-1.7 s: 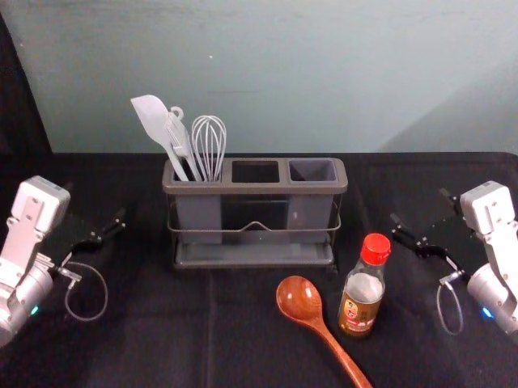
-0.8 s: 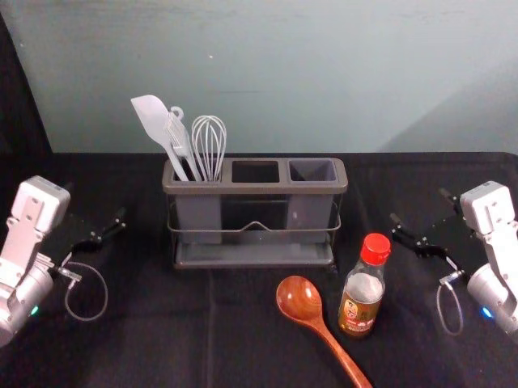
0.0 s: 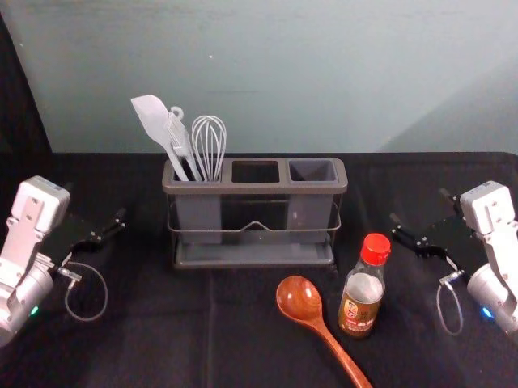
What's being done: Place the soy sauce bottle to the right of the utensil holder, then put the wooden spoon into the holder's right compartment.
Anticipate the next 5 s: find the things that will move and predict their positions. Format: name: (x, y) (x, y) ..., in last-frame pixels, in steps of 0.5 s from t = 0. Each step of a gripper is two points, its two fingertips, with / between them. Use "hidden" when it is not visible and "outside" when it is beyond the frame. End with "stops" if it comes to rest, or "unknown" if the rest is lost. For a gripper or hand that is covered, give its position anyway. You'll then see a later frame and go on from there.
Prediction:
soy sauce bottle with red cap: (363, 289) (363, 289) (363, 289) (363, 289) (363, 289) (363, 289) (363, 289) (363, 289) (363, 289) (369, 284) (382, 278)
robot's right gripper: (393, 217)/(439, 192) (407, 235)/(455, 208) (424, 264)/(474, 233) (394, 278)/(440, 244) (359, 267)/(403, 233) (344, 260)/(388, 227) (341, 257)/(384, 225) (344, 254)/(381, 227) (352, 248)/(370, 235) (357, 244)/(374, 231) (373, 238)/(391, 225)

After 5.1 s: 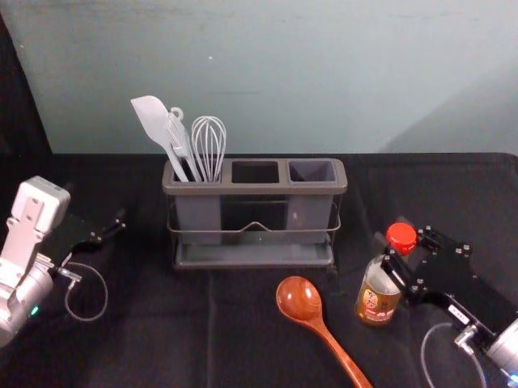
soy sauce bottle with red cap: (384, 277) (396, 267) (404, 256) (399, 240) (394, 223) (383, 211) (371, 202) (367, 202) (365, 204) (363, 206) (361, 207)
robot's right gripper: (377, 237)/(395, 223) (392, 228)/(411, 215) (398, 215)/(417, 202) (394, 195)/(413, 183) (386, 182)/(403, 169) (378, 170)/(395, 158) (370, 164)/(387, 153) (363, 162)/(379, 153) (358, 166)/(374, 157) (358, 166)/(375, 157) (358, 166)/(391, 150)

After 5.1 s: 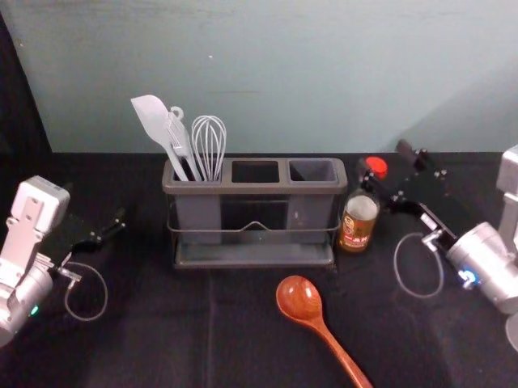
robot's right gripper: (361, 162)/(399, 143) (354, 176)/(401, 148) (315, 228)/(362, 198) (289, 269)/(338, 241) (284, 277)/(331, 248) (284, 276)/(332, 247) (286, 303)/(333, 276) (289, 319)/(335, 292) (283, 320)/(325, 291) (278, 309)/(320, 281) (273, 308)/(314, 280)

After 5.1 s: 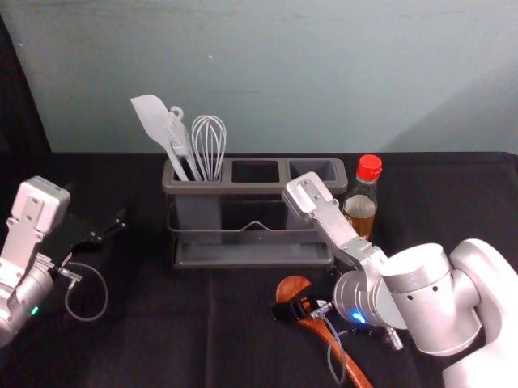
wooden spoon: (320, 327) (320, 327) (320, 327) (321, 326) (321, 324) (313, 316) (329, 297) (351, 276) (373, 256) (372, 255) (373, 241)
robot's right gripper: (273, 308)/(314, 279) (270, 308)/(311, 280) (270, 308)/(311, 280) (273, 306)/(307, 283) (274, 303)/(309, 279) (267, 290)/(304, 262) (279, 265)/(319, 234) (309, 231)/(356, 199) (328, 217)/(378, 186) stops

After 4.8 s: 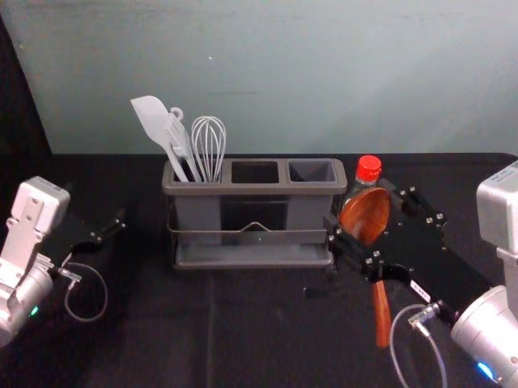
wooden spoon: (372, 255) (376, 220) (355, 159) (334, 105) (317, 81) (311, 89) (309, 112) (312, 136) (312, 155) (312, 167) (305, 168)
robot's right gripper: (327, 217)/(378, 185) (331, 183)/(382, 150) (312, 125)/(357, 89) (295, 68)/(340, 34) (283, 40)/(330, 10) (280, 46)/(326, 20) (278, 72)/(323, 49) (281, 93)/(325, 72) (281, 115)/(324, 95) (283, 128)/(325, 109) (280, 126)/(329, 105)

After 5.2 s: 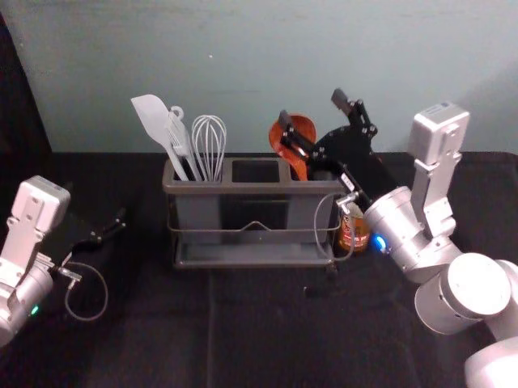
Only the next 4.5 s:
robot's right gripper: (281, 115)/(333, 93) (315, 78)/(376, 53) (409, 84)/(476, 65) (440, 142)/(502, 127) (422, 200)/(474, 185) (393, 217)/(438, 191) stops

